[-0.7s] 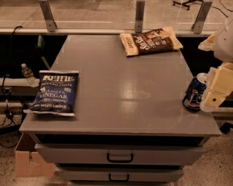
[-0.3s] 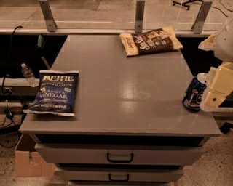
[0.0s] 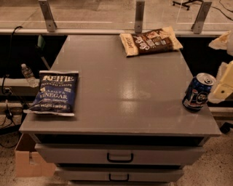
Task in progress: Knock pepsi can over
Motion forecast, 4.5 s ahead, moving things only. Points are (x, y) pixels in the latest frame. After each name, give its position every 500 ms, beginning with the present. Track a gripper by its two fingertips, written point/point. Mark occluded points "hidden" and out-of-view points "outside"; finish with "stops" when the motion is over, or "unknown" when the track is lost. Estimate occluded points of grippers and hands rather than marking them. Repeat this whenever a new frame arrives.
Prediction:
blue Pepsi can: (199, 92) (199, 92) (199, 92) (199, 92) (199, 92) (186, 89) (161, 91) (145, 94) stops
robot gripper: (210, 45)/(211, 100) (225, 51)/(222, 97) (228, 63)/(226, 103) (220, 73)/(221, 111) (203, 76)/(206, 114) (179, 70)/(188, 108) (153, 62)/(170, 102) (144, 55)/(165, 96) (167, 51)/(182, 90) (191, 45)/(203, 83)

